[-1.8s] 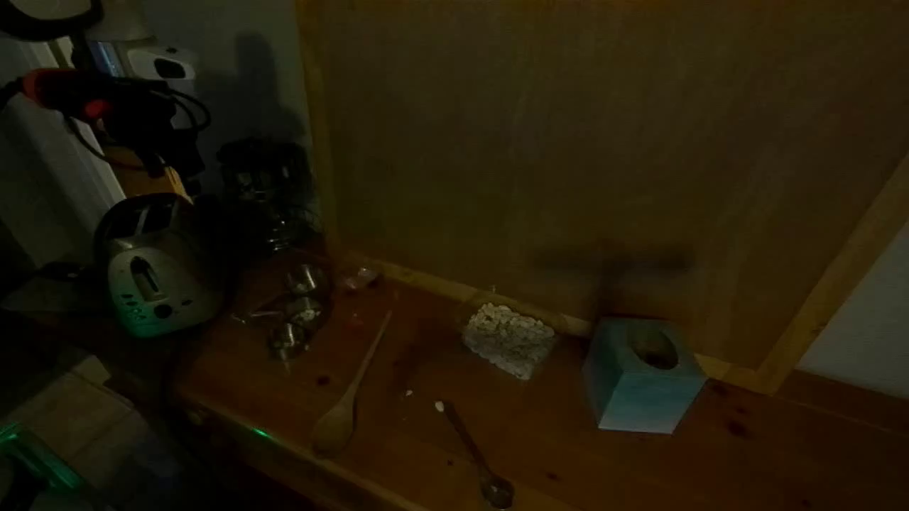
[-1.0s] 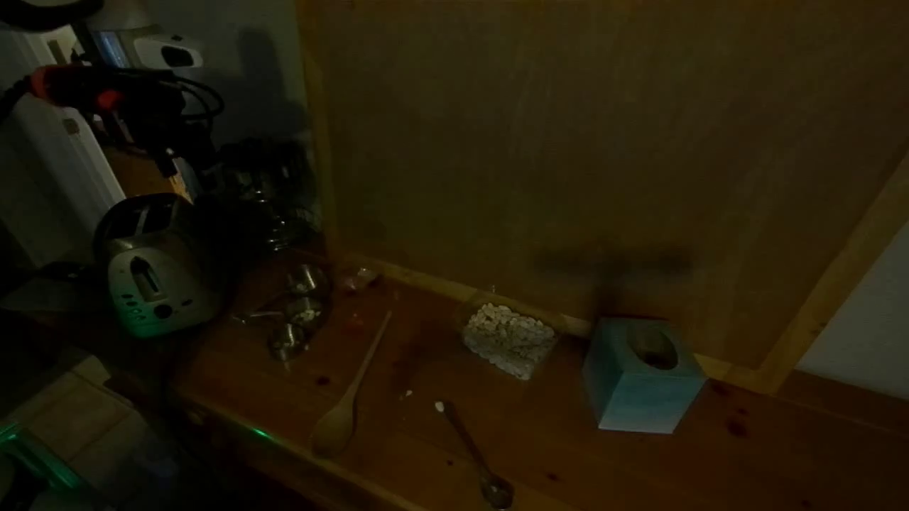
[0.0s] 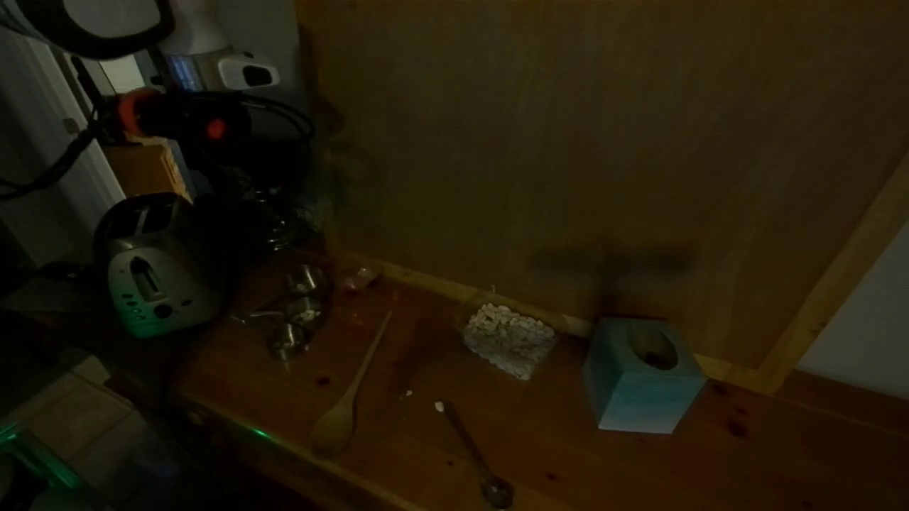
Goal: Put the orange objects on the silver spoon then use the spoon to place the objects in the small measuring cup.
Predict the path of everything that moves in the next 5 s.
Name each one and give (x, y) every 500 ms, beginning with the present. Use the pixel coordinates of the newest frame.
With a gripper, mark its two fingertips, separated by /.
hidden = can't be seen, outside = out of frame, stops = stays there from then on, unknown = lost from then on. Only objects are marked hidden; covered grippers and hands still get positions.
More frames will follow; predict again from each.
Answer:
gripper: (277, 205)/(229, 195) (308, 249)/(255, 239) (308, 248)/(255, 238) (342, 268)/(294, 259) (361, 298)/(316, 286) (373, 307)/(330, 297) (376, 306)/(341, 301) (371, 310)/(348, 306) (363, 310)/(358, 309) (373, 299)/(370, 299) (384, 299)/(380, 299)

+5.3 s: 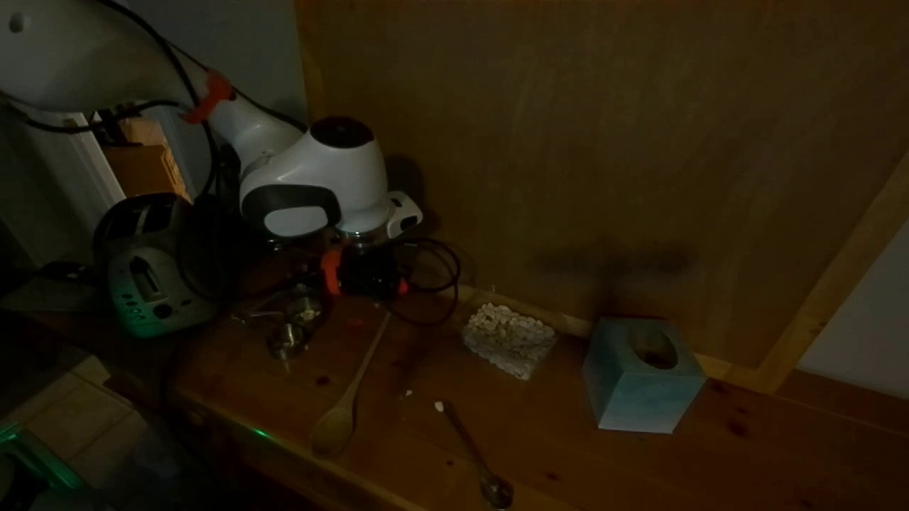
gripper: (383, 299)/(380, 299) (417, 308)/(414, 308) (452, 339)/(448, 338) (467, 370)/(463, 370) (481, 398)/(477, 397) (478, 427)/(474, 426) (484, 440)/(480, 438) (492, 456)/(489, 455) (498, 467)/(494, 466) (503, 470)/(500, 469) (505, 475)/(501, 474)

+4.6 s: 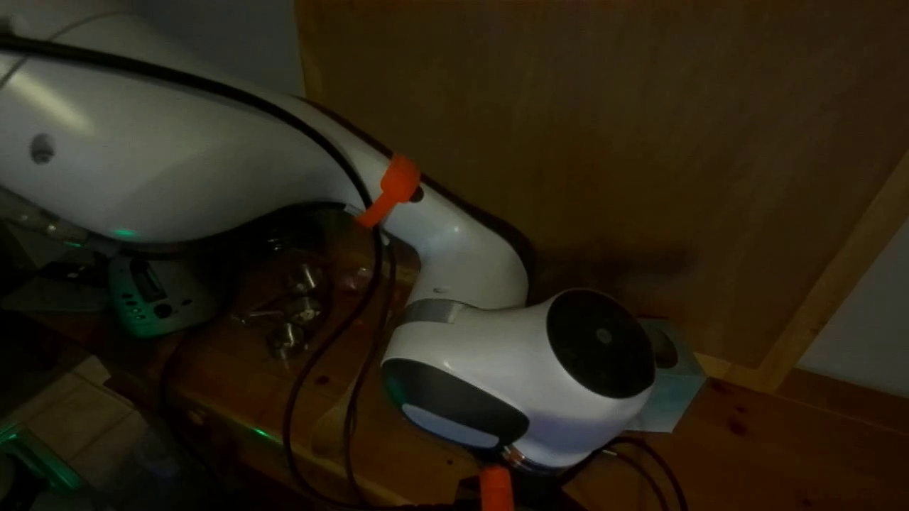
gripper: (504, 471)/(501, 470) (507, 476)/(499, 474) (528, 480)/(486, 466) (550, 486)/(485, 466) (560, 495)/(495, 474) (563, 498)/(498, 476) (562, 499)/(499, 476) (563, 500)/(499, 476) (566, 503)/(502, 476) (566, 505)/(501, 481) (562, 509)/(497, 490)

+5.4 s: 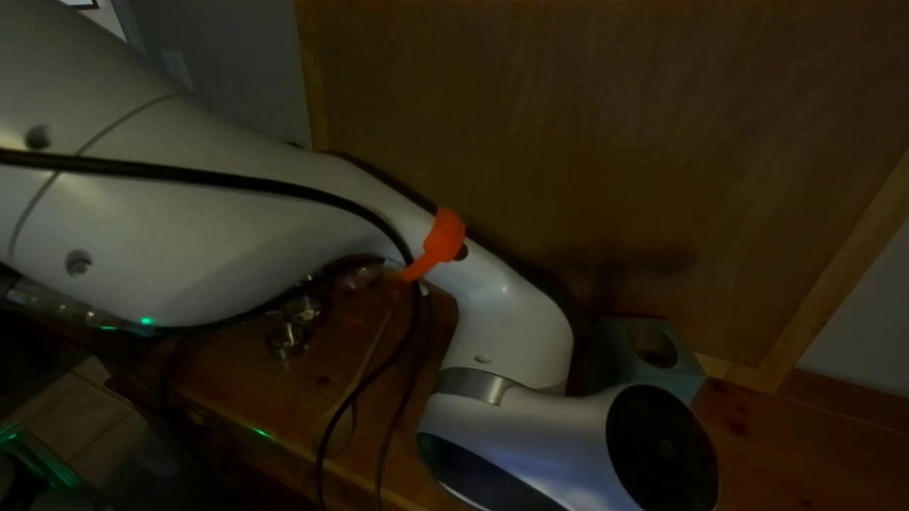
gripper: (554, 505)/(489, 487) (543, 486)/(479, 469) (526, 451)/(464, 447) (518, 451)/(455, 449) (507, 454)/(447, 459) (495, 454)/(438, 465) (483, 449)/(451, 456) (469, 449)/(464, 451) (471, 448)/(466, 449) (464, 430)/(459, 431) (442, 397)/(437, 398)

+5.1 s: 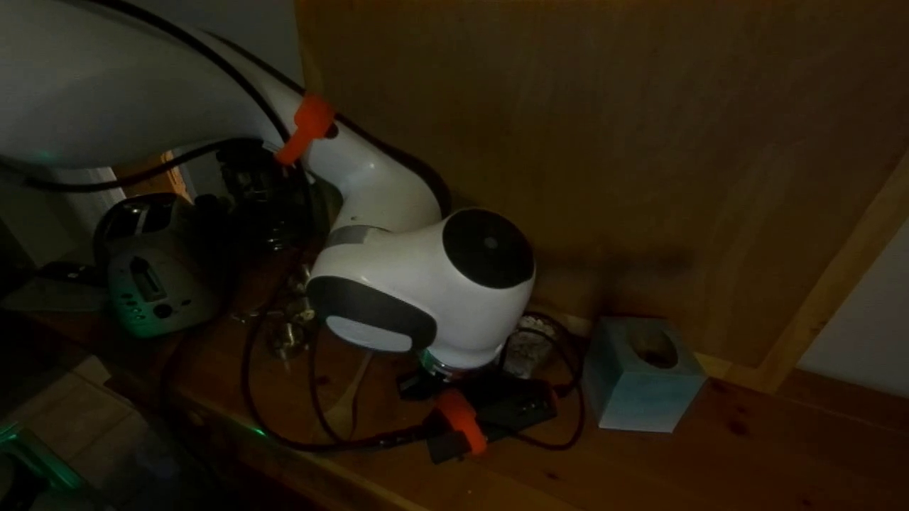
silver spoon: hidden hidden (393, 368) (364, 348) (354, 345) (325, 331) (297, 318) (283, 320) (274, 323) (269, 321) (264, 315)
small orange piece: hidden hidden hidden hidden hidden hidden (308, 332) (294, 338) (285, 342) (280, 338) (274, 331)
gripper: (441, 397)/(436, 398) (430, 390)/(425, 392) (379, 353)/(375, 355) (355, 342)/(351, 344) (346, 339)/(342, 341) (315, 322)/(312, 325) (286, 307)/(282, 309) (257, 303)/(253, 305) (242, 300)/(238, 302) stops

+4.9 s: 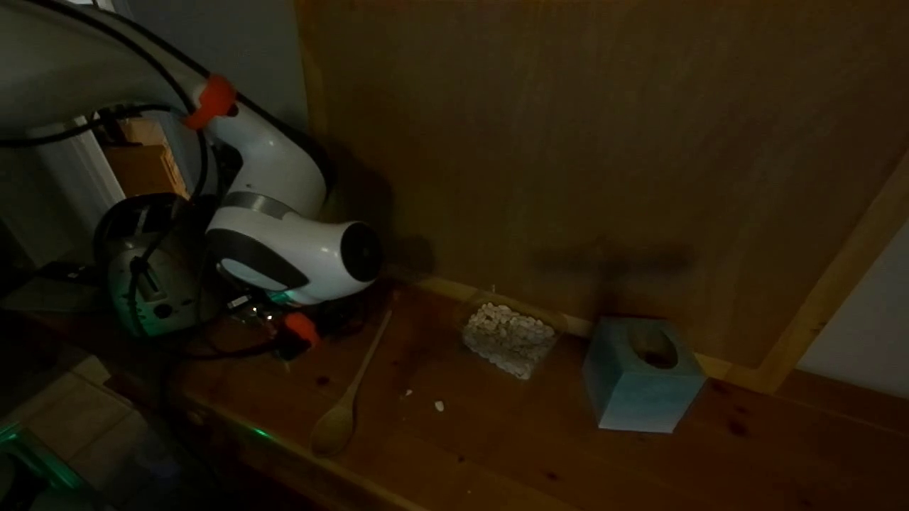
silver spoon: (264, 315) (265, 314) (271, 318) (268, 321) (268, 320) (268, 320) (269, 319) (279, 315) (294, 311) (318, 316) (355, 329)
gripper: (245, 298)/(241, 300) (251, 294)/(247, 295) (259, 296)/(255, 298) (255, 295)/(251, 296) (254, 292)/(250, 294) (254, 290)/(250, 292) (254, 292)/(250, 294) (257, 282)/(253, 283) (298, 293)/(294, 295) (333, 304)/(330, 305) (373, 311)/(369, 313)

